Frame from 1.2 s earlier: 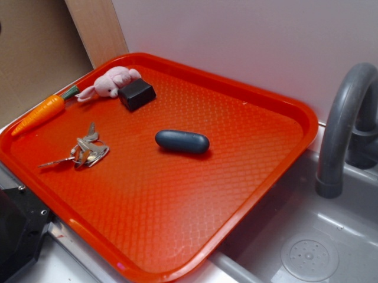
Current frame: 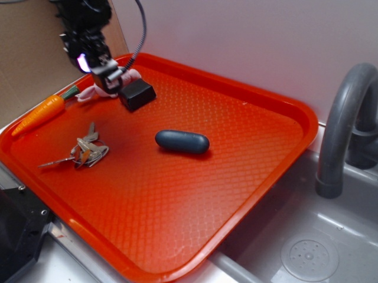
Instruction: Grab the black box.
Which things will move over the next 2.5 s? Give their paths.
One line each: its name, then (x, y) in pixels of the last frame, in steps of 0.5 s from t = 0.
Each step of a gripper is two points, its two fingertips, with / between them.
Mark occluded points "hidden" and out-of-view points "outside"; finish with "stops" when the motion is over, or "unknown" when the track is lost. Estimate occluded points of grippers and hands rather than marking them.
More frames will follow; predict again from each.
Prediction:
black box: (137, 94) (137, 94) (142, 93) (149, 92) (89, 63) (32, 31)
pink plush bunny: (110, 83) (115, 78) (118, 74) (119, 70) stops
robot's right gripper: (91, 71)/(111, 86) (104, 87)/(123, 101) (128, 90)/(147, 104) (145, 94)/(164, 108) (85, 63)/(107, 76) (21, 33)/(43, 44)

